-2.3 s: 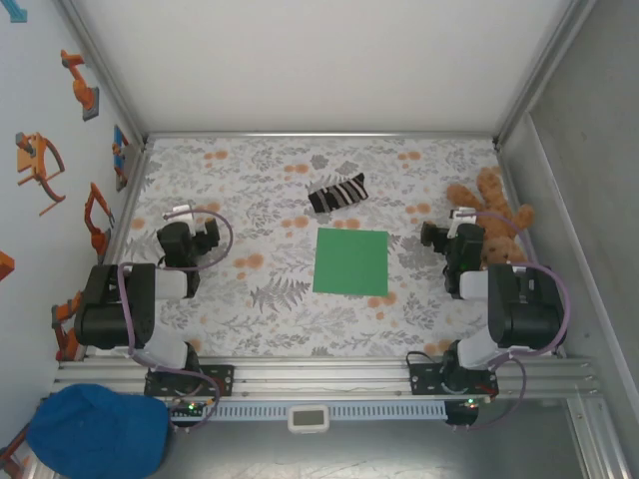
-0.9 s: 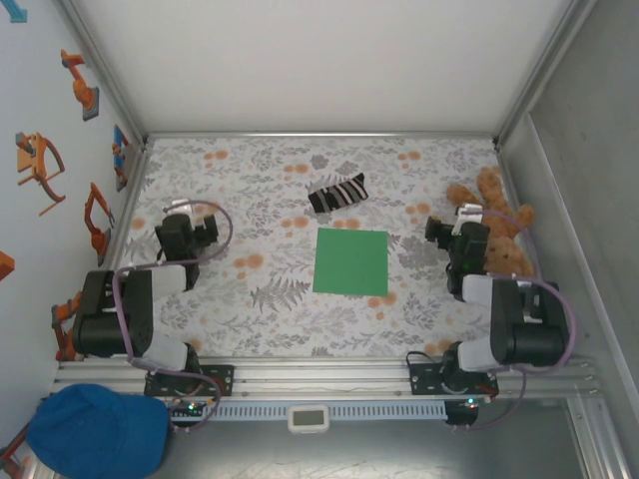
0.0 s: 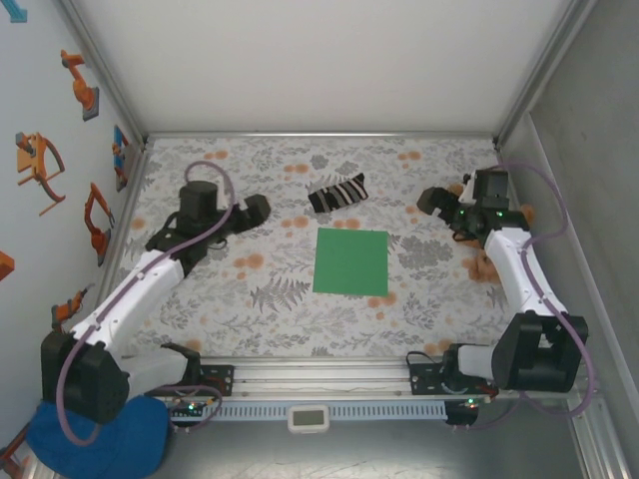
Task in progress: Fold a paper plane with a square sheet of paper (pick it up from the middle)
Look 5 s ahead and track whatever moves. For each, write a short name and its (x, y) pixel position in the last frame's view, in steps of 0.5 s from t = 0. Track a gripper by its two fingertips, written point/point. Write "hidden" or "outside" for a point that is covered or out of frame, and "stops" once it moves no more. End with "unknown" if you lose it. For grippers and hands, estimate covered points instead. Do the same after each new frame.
green paper sheet: (350, 261) (350, 261) (350, 261) (350, 261) (350, 259) (352, 257) (355, 257) (353, 259) (350, 260) (345, 254) (340, 249)
robot's left gripper: (235, 214)/(264, 205) (303, 251)/(331, 242) (320, 251)/(345, 243) (323, 258)/(345, 250) (322, 259)/(345, 251) (325, 256)/(350, 247) (325, 256)/(348, 247) (322, 257)/(344, 249) (324, 253)/(348, 245) stops
robot's right gripper: (423, 203)/(451, 220) (383, 238)/(403, 251) (372, 256)/(389, 264) (372, 258)/(386, 264) (369, 256)/(382, 261) (361, 258)/(374, 263) (354, 245)/(365, 250) (372, 242)/(385, 248) (374, 257)/(384, 262) (365, 253)/(374, 257) (351, 249)/(360, 253)

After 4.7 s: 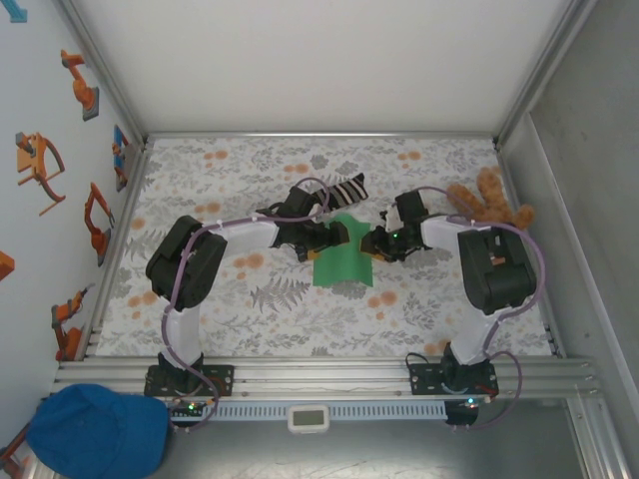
green paper sheet: (343, 250) (338, 247) (337, 248) (335, 250) (335, 238) (341, 205) (343, 209) (340, 223) (338, 238) (341, 224) (353, 234)
robot's left gripper: (322, 254)/(347, 244) (323, 254)/(344, 245) (323, 254)/(339, 248) (323, 255)/(330, 252) (325, 245)/(329, 243) (337, 210)/(339, 207) (335, 215)/(337, 212) (330, 229)/(334, 225) (312, 247)/(330, 235) (290, 240)/(312, 228) (286, 248)/(307, 237)
robot's right gripper: (360, 251)/(369, 256) (349, 248)/(357, 252) (345, 246)/(353, 250) (352, 246)/(360, 250) (363, 226)/(370, 233) (356, 195)/(360, 210) (350, 200)/(351, 204) (352, 215)/(352, 215) (354, 223)/(354, 223) (358, 200)/(358, 200) (342, 225)/(342, 225)

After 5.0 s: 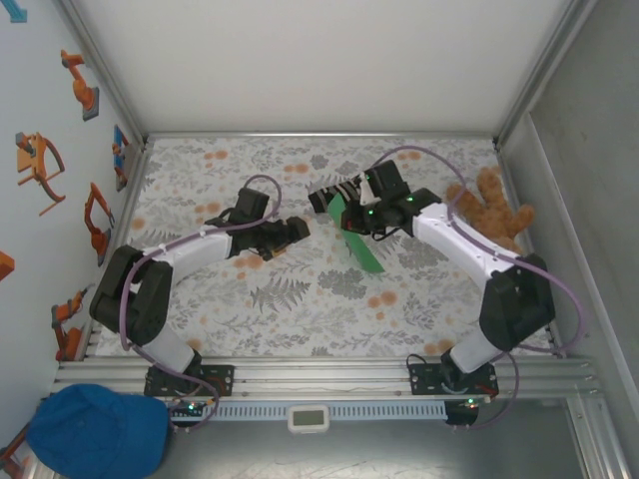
green paper sheet: (353, 234) (326, 238) (323, 245) (321, 245) stops
robot's left gripper: (286, 248)/(307, 236) (283, 254)/(309, 240) (294, 254)/(317, 242) (303, 257)/(319, 248) (303, 257)/(314, 251) (302, 257)/(309, 254) stops
robot's right gripper: (342, 225)/(343, 225) (331, 224)/(332, 224) (331, 236)/(331, 236) (326, 234)/(326, 234) (324, 236)/(324, 236) (343, 221)/(349, 225) (344, 227)/(349, 230) (342, 232)/(347, 234) (330, 242)/(331, 242) (332, 240)/(332, 240) (329, 237)/(329, 237)

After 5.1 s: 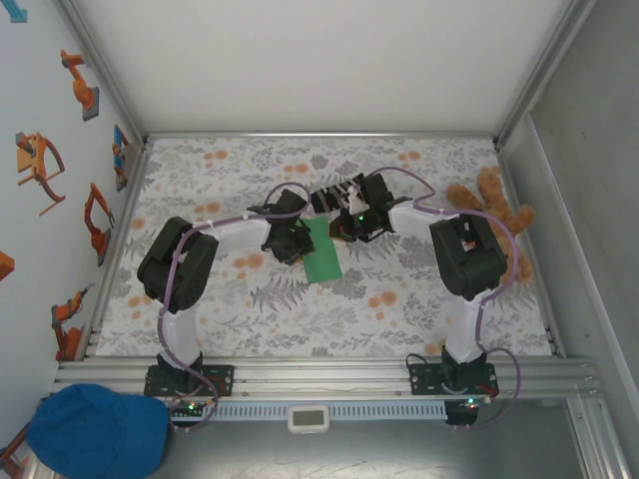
robot's left gripper: (302, 259)/(310, 255) (302, 259)/(310, 255) (302, 259)/(310, 255) (302, 258)/(311, 254) (299, 238)/(311, 232) (324, 247)/(324, 247) (318, 252)/(318, 252) (302, 255)/(302, 255) (320, 232)/(320, 232) (311, 241)/(311, 241) (296, 234)/(296, 234)
robot's right gripper: (327, 236)/(327, 236) (326, 242)/(326, 242) (326, 247)/(326, 247) stops

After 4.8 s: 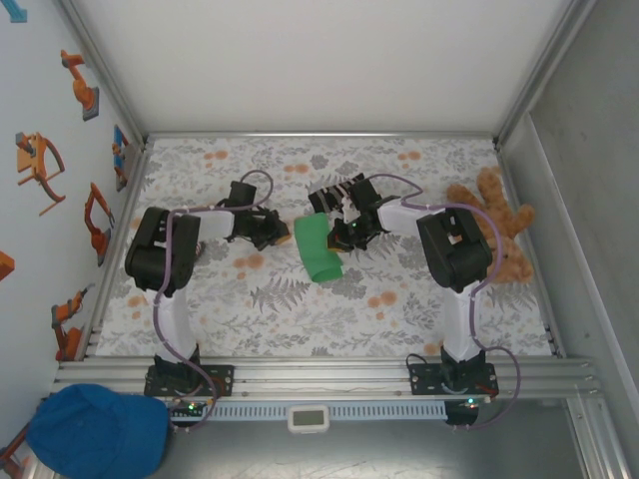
robot's left gripper: (291, 237)/(291, 237) (316, 229)/(316, 229) (298, 230)/(298, 230) (289, 220)/(289, 220) (321, 250)/(321, 250) (320, 260)/(320, 260) (306, 272)/(306, 272) (325, 271)/(325, 271) (319, 275)/(319, 275) (305, 286)/(305, 286) (320, 272)/(320, 272)

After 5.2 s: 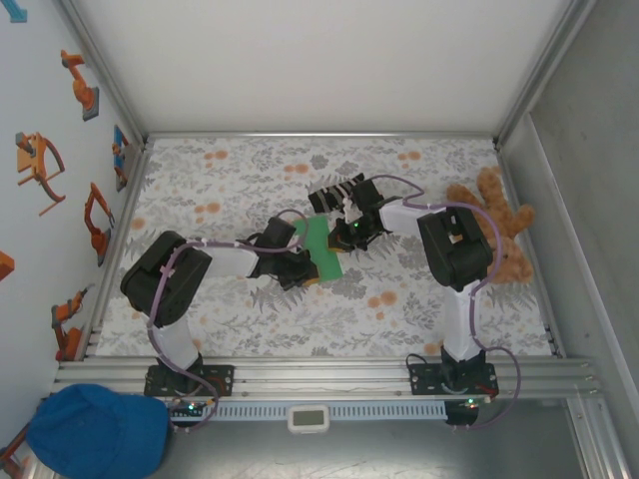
robot's left gripper: (319, 280)/(319, 280) (300, 255)/(300, 255) (312, 241)/(316, 238) (313, 243)/(318, 239) (313, 244)/(317, 239) (313, 244)/(317, 239) (313, 244)/(317, 240) (313, 244)/(317, 240) (313, 244)/(317, 240) (316, 229)/(323, 224) (317, 242)/(322, 238)
robot's right gripper: (330, 252)/(330, 252) (331, 247)/(332, 248) (347, 236)/(355, 242) (348, 246)/(360, 255) (342, 258)/(353, 265) (338, 264)/(347, 269) (335, 267)/(342, 271) (339, 271)/(342, 273) (342, 271)/(342, 271) (347, 272)/(347, 272) (344, 265)/(345, 265)

